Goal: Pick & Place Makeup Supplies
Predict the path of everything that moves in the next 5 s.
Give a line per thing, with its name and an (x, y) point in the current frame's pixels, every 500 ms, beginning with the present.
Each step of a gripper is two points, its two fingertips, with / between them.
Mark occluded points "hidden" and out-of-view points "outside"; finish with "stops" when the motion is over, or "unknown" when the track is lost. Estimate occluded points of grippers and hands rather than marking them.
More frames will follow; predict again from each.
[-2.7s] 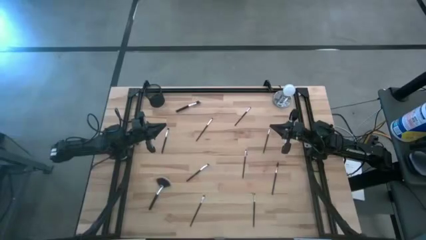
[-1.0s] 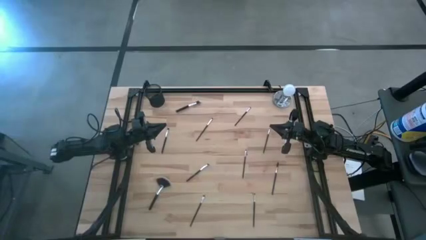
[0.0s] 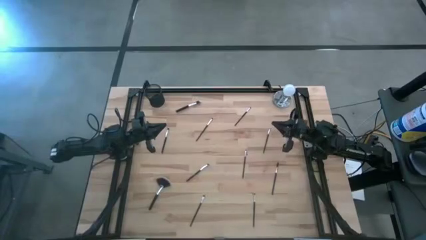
robot's right gripper: (273, 122)/(273, 122) (276, 115)/(276, 115) (267, 109)/(267, 109) (256, 102)/(256, 102) (242, 103)/(242, 103) (228, 110)/(228, 110) (239, 114)/(239, 114) (268, 127)/(268, 127) (268, 130)/(271, 130) (265, 129)/(266, 129) (266, 130)/(266, 130)

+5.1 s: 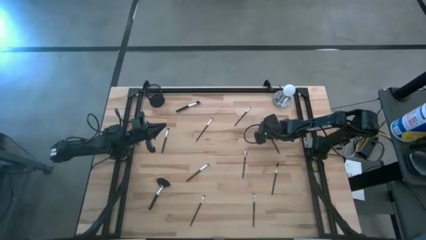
thin black makeup brush: (272, 141) (264, 137) (249, 130) (234, 130) (223, 134) (218, 142) (217, 145) (209, 135) (185, 111) (160, 88) hidden
robot's left gripper: (167, 126)/(167, 126) (165, 124)/(165, 124) (170, 129)/(170, 129) (177, 128)/(178, 132) (197, 134)/(197, 138) (214, 138)/(214, 142) (221, 145)/(221, 148) (216, 135)/(217, 136) (189, 100)/(190, 100) (157, 75)/(158, 76) (152, 75)/(152, 75)
robot's right gripper: (266, 131)/(266, 131) (255, 124)/(255, 124) (243, 120)/(243, 120) (231, 122)/(231, 122) (219, 128)/(219, 128) (217, 137)/(217, 137) (218, 144)/(218, 144) (217, 143)/(218, 141) (218, 141)/(218, 140) (220, 124)/(220, 124) (220, 119)/(220, 119)

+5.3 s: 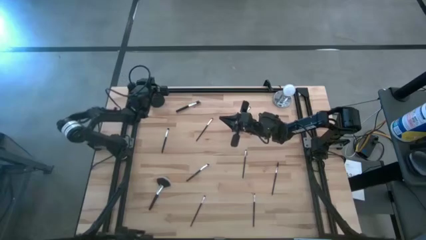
fan makeup brush: (159, 191) (159, 191) (159, 191) (159, 191) (159, 191) (159, 191) (159, 191) hidden hidden (189, 156) (201, 152)
robot's left gripper: (153, 78)/(154, 78) (151, 78)/(154, 78) (168, 104)/(168, 104) (175, 141)/(175, 141) (176, 159)/(176, 160) (161, 178)/(167, 183) (164, 179)/(169, 184) (170, 175)/(170, 176) (184, 160)/(184, 160) (191, 147)/(191, 147) (203, 143)/(203, 143)
robot's right gripper: (220, 118)/(220, 118) (218, 117)/(218, 117) (218, 118)/(218, 118) (218, 124)/(218, 124) (218, 133)/(218, 133) (219, 144)/(219, 144) (219, 145)/(219, 145) (219, 147)/(219, 147) (218, 151)/(218, 151) (208, 162)/(208, 158) (204, 161)/(205, 152)

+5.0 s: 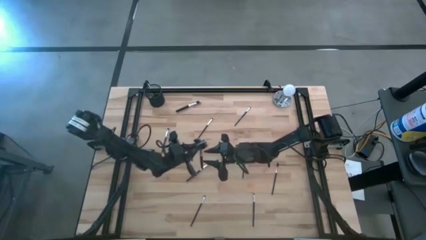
fan makeup brush: (201, 152) (208, 149) (209, 146) (210, 143) (211, 140) (211, 140) (211, 139) (210, 140) (209, 137) (195, 117) (170, 89)
robot's left gripper: (203, 143)/(203, 143) (210, 142)/(210, 142) (207, 140)/(208, 142) (204, 143)/(207, 148) (206, 135)/(210, 141) (209, 134)/(212, 140) (210, 131)/(214, 137) (211, 131)/(214, 137) (212, 130)/(214, 133) (201, 115)/(203, 117) (170, 82)/(172, 83)
robot's right gripper: (204, 161)/(205, 152) (204, 158)/(205, 151) (205, 156)/(205, 155) (207, 144)/(208, 142) (207, 144)/(207, 143) (206, 144)/(207, 143) (206, 145)/(206, 144) (205, 146)/(206, 145) (205, 148)/(206, 144) (206, 151)/(208, 144) (208, 153)/(209, 151)

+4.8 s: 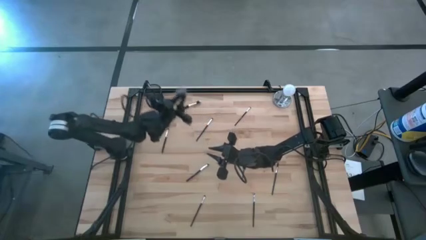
fan makeup brush: (180, 97) (154, 75) (153, 82) (152, 87) (154, 89) stops
robot's left gripper: (181, 92)/(184, 94) (155, 72)/(158, 73) (152, 74)/(155, 74) (151, 81)/(153, 81) (152, 84)/(154, 84) (152, 85)/(158, 85) (150, 84)/(157, 84) (176, 106)/(176, 106) (172, 127)/(172, 128) (166, 130)/(170, 133) (166, 125)/(170, 128)
robot's right gripper: (208, 153)/(209, 149) (209, 152)/(209, 152) (209, 152)/(209, 152) (209, 152)/(209, 152) (209, 153)/(209, 153) (209, 153)/(209, 153) (209, 152)/(209, 152) (215, 150)/(215, 150) (226, 152)/(226, 152) stops

